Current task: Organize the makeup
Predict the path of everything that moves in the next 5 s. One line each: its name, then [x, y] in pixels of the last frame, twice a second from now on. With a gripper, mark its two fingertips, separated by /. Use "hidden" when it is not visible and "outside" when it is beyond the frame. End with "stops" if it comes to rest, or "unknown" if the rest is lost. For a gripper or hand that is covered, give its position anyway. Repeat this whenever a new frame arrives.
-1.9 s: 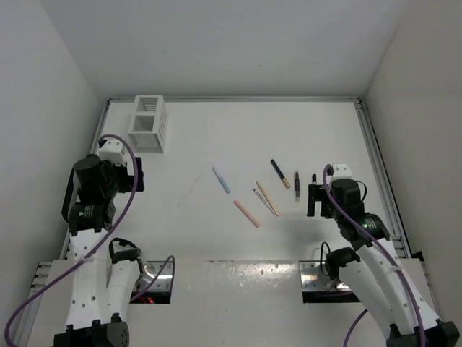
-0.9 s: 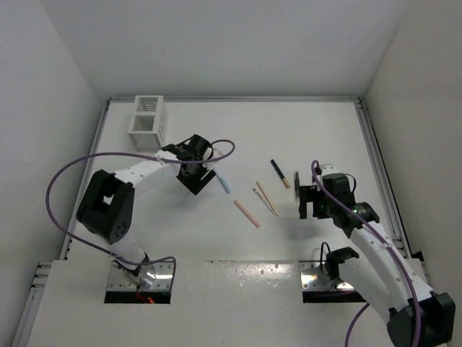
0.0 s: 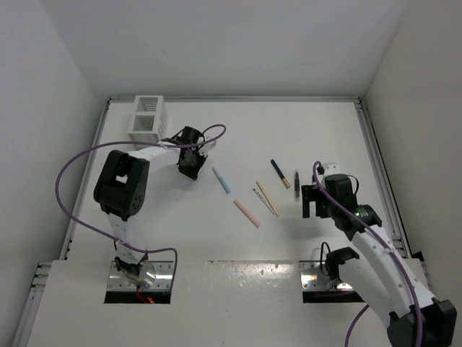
thin white makeup stick: [192, 182] [172, 121] hidden hidden hidden [150, 123] [149, 127] hidden hidden hidden hidden
silver pen with black cap: [314, 187] [314, 187] [314, 187] [314, 187] hidden hidden [315, 185] [317, 182] [290, 158] [263, 154] [238, 155]
robot's left gripper: [195, 178]/[195, 178] [186, 129]/[186, 129] [146, 101]/[146, 101] [139, 98]/[139, 98] [140, 103]/[140, 103] [137, 118]/[148, 119] [133, 108]/[146, 109] [137, 107]/[152, 111] [154, 112]/[167, 123] [191, 130]/[202, 145] [197, 142]/[203, 153]
robot's right gripper: [304, 207]/[331, 204] [304, 208]/[331, 205] [301, 209]/[327, 206] [299, 202]/[325, 199] [299, 202]/[325, 200] [304, 204]/[325, 202] [312, 191]/[323, 191] [318, 193]/[320, 193] [292, 163]/[294, 162] [221, 169]/[223, 168] [211, 157]/[213, 155]

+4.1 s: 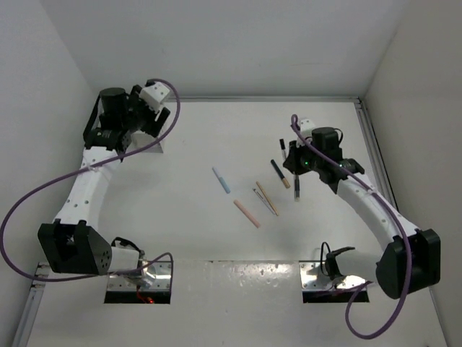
silver pen with black cap: [284, 153] [259, 154] [233, 155] [208, 156] hidden hidden hidden hidden hidden hidden hidden
robot's left gripper: [151, 106]/[167, 120] [192, 133]/[203, 147] [197, 142]/[203, 153] [202, 137]/[208, 147] [207, 143]/[208, 144] [180, 115]/[182, 116] [150, 86]/[153, 87] [142, 94]/[152, 96] [136, 95]/[150, 97] [133, 92]/[150, 98] [141, 105]/[157, 110]
robot's right gripper: [285, 163]/[287, 163] [216, 167]/[217, 165] [212, 156]/[214, 155] [208, 160]/[210, 159] [207, 164]/[213, 157] [219, 168]/[238, 152] [248, 184]/[268, 167] [263, 187]/[284, 172] [302, 187]/[315, 185] [298, 193]/[307, 192] [294, 177]/[312, 175]

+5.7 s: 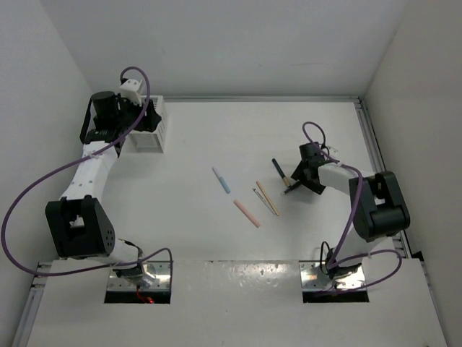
black pencil with clear cap: [295, 186] [298, 182] [290, 163] [238, 151] [225, 146] [222, 147] [214, 141] [160, 90] [153, 91] hidden hidden
robot's left gripper: [146, 113]/[161, 117] [148, 116]/[163, 120] [183, 128]/[196, 141] [212, 142]/[221, 159] [220, 147]/[229, 161] [225, 151]/[227, 153] [213, 142]/[215, 144] [156, 85]/[159, 86] [150, 93]/[153, 94] [139, 101]/[151, 104] [140, 90]/[152, 94]
robot's right gripper: [299, 180]/[314, 189] [307, 181]/[309, 182] [292, 146]/[294, 146] [234, 134]/[236, 134] [224, 130]/[226, 130] [223, 133]/[225, 133] [221, 139]/[243, 134] [265, 159]/[291, 153] [280, 175]/[307, 168] [290, 177]/[305, 172] [285, 181]/[291, 179]

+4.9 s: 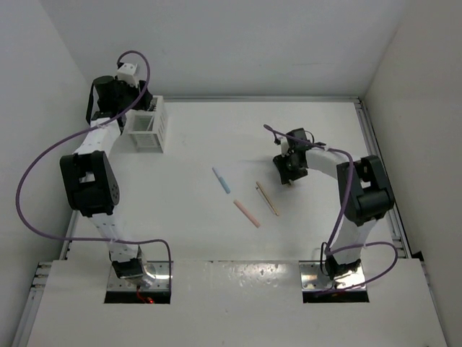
dark green and gold pen: [283, 171] [285, 175] [261, 149] [246, 160] [241, 158] [232, 158] [224, 165] [220, 160] hidden [151, 88] [151, 91]
robot's left gripper: [139, 93]/[152, 96] [160, 104]/[173, 112] [191, 132]/[196, 148] [180, 110]/[177, 127] [213, 138]/[203, 149] [233, 151]/[222, 160] [229, 157]/[228, 158] [217, 146]/[216, 149] [152, 81]/[155, 84] [151, 88]/[154, 89] [149, 79]/[152, 80]
robot's right gripper: [284, 182]/[293, 179] [289, 183]/[290, 182] [265, 158]/[266, 157] [251, 169]/[252, 169] [245, 167]/[246, 167] [237, 167]/[237, 167] [228, 175]/[231, 174] [268, 149]/[292, 143] [287, 150]/[315, 145] [281, 166]/[307, 158] [280, 175]/[305, 166]

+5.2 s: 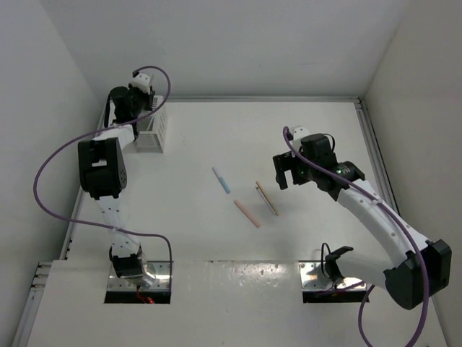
dark green and gold pen: [151, 93] hidden [149, 106] [149, 106] [149, 106] [149, 106] hidden hidden [149, 106] [149, 106] hidden
robot's left gripper: [152, 90]/[154, 91] [149, 96]/[160, 101] [130, 74]/[145, 76] [194, 152]/[208, 154] [211, 170]/[225, 169] [218, 176]/[222, 175] [215, 167]/[216, 167] [154, 70]/[155, 70] [134, 77]/[135, 77] [144, 84]/[144, 84] [140, 96]/[153, 96]
robot's right gripper: [278, 178]/[302, 168] [275, 185]/[298, 175] [275, 195]/[298, 185] [275, 201]/[298, 192] [281, 207]/[305, 198] [284, 206]/[308, 197] [285, 205]/[310, 196] [281, 207]/[304, 198] stops

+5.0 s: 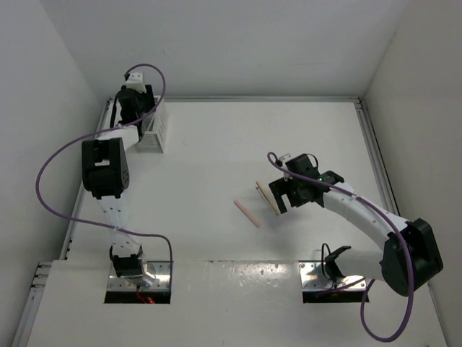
pink makeup tube: [247, 213] [247, 213] [248, 214] [250, 216] [256, 215] [259, 213] [261, 211] [262, 209] stops
robot's left gripper: [139, 96]/[152, 96] [135, 79]/[148, 74] [213, 186]/[227, 185] [236, 199]/[251, 200] [239, 201]/[254, 201] [243, 204]/[258, 205] stops
robot's right gripper: [280, 207]/[302, 196] [280, 208]/[301, 198] [279, 211]/[301, 202] [284, 215]/[306, 205] [286, 215]/[309, 205] [273, 224]/[281, 219] [270, 222]/[273, 221] [267, 220]/[268, 220] [268, 217]/[269, 217] [272, 216]/[272, 216] [267, 218]/[268, 218]

